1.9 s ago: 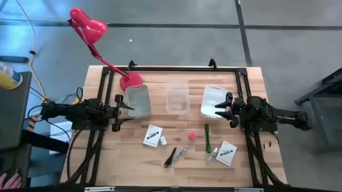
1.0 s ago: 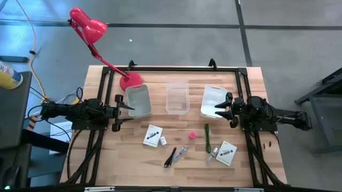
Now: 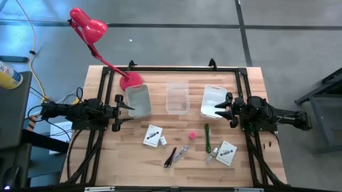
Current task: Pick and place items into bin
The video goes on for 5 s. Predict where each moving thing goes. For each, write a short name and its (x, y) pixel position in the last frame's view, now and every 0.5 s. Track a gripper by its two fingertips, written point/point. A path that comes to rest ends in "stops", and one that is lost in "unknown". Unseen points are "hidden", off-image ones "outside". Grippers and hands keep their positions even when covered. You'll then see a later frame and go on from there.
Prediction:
robot's left gripper: (135, 111)/(134, 119) (135, 111)/(133, 119) (135, 108)/(134, 116) (135, 108)/(134, 116) (135, 108)/(134, 116) (135, 108)/(134, 116) (135, 108)/(134, 116) (134, 103)/(135, 111) (133, 110)/(132, 118) (128, 116)/(126, 125) (139, 120)/(136, 128)
robot's right gripper: (215, 112)/(214, 107) (215, 112)/(214, 107) (214, 107)/(214, 103) (214, 107)/(214, 103) (214, 107)/(214, 103) (214, 107)/(214, 103) (215, 103)/(216, 98) (216, 98)/(217, 94) (223, 108)/(222, 103) (207, 112)/(206, 108) (197, 128)/(196, 124)

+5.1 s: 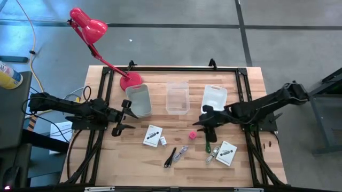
robot's right gripper: (197, 131)/(197, 126) (197, 137)/(197, 130) (195, 140)/(197, 133) (193, 141)/(195, 134) (191, 139)/(194, 132) stops

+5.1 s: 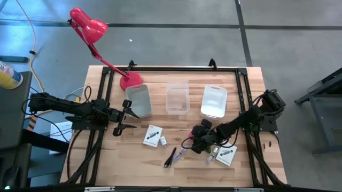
pink charger cube: (192, 135) (192, 135) (193, 132) (199, 122) (214, 105) (219, 96) stops
robot's right gripper: (190, 138)/(192, 133) (190, 138)/(192, 133) (189, 136)/(191, 132) (197, 124)/(198, 119) (212, 107)/(215, 102) (217, 98)/(221, 94) (214, 95)/(218, 92) (213, 94)/(217, 91) (212, 95)/(217, 91) (205, 98)/(208, 94) (198, 115)/(199, 109)

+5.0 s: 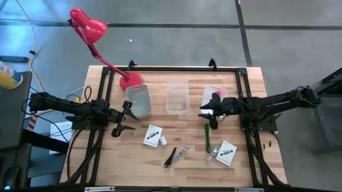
white charger plug: (163, 141) (163, 141) (163, 141) (163, 141) (164, 141) (165, 141) (168, 141) (172, 142) (175, 142) stops
robot's left gripper: (139, 122)/(136, 130) (143, 132)/(140, 139) (160, 142)/(155, 147) (165, 136)/(160, 140) (166, 139)/(161, 143) (167, 138)/(162, 142) (168, 137)/(162, 141) (169, 139)/(166, 142) (173, 140)/(170, 144) (174, 135)/(170, 140) (161, 134)/(156, 141)
robot's right gripper: (198, 115)/(199, 109) (194, 124)/(194, 119) (191, 134)/(190, 129) (194, 140)/(193, 134) (194, 140)/(193, 135) (194, 140)/(193, 135) (195, 141)/(194, 135) (195, 140)/(194, 135) (195, 140)/(194, 135) (189, 142)/(189, 137) (179, 146)/(178, 139)

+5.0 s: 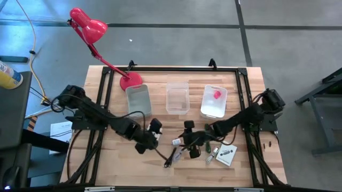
white charger plug: (176, 142) (176, 142) (176, 142) (176, 142) (176, 142) (176, 142) (176, 142) (177, 142) (178, 141) hidden (188, 123)
robot's right gripper: (179, 146)/(178, 139) (178, 144)/(177, 137) (177, 144)/(176, 138) (177, 143)/(176, 139) (177, 144)/(176, 139) (177, 144)/(177, 139) (177, 144)/(177, 140) (178, 144)/(177, 140) (179, 142)/(179, 138) (180, 138)/(180, 133) (192, 122)/(193, 118)

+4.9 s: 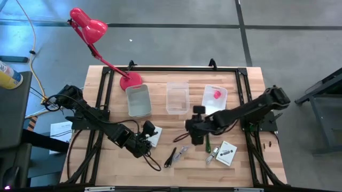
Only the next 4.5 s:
white charger plug: (188, 123) hidden hidden hidden hidden hidden hidden hidden (216, 101) (216, 101)
robot's left gripper: (156, 134)/(151, 141) (156, 133)/(152, 140) (157, 132)/(152, 140) (157, 131)/(152, 139) (157, 131)/(152, 139) (157, 131)/(152, 139) (157, 131)/(152, 139) (166, 148)/(160, 154) (172, 144)/(166, 150) (171, 144)/(165, 150)
robot's right gripper: (189, 126)/(189, 122) (210, 111)/(212, 106) (216, 106)/(218, 102) (212, 103)/(214, 100) (214, 101)/(217, 98) (214, 100)/(217, 97) (212, 100)/(217, 94) (209, 103)/(213, 96) (205, 122)/(206, 114) (206, 141)/(207, 134)

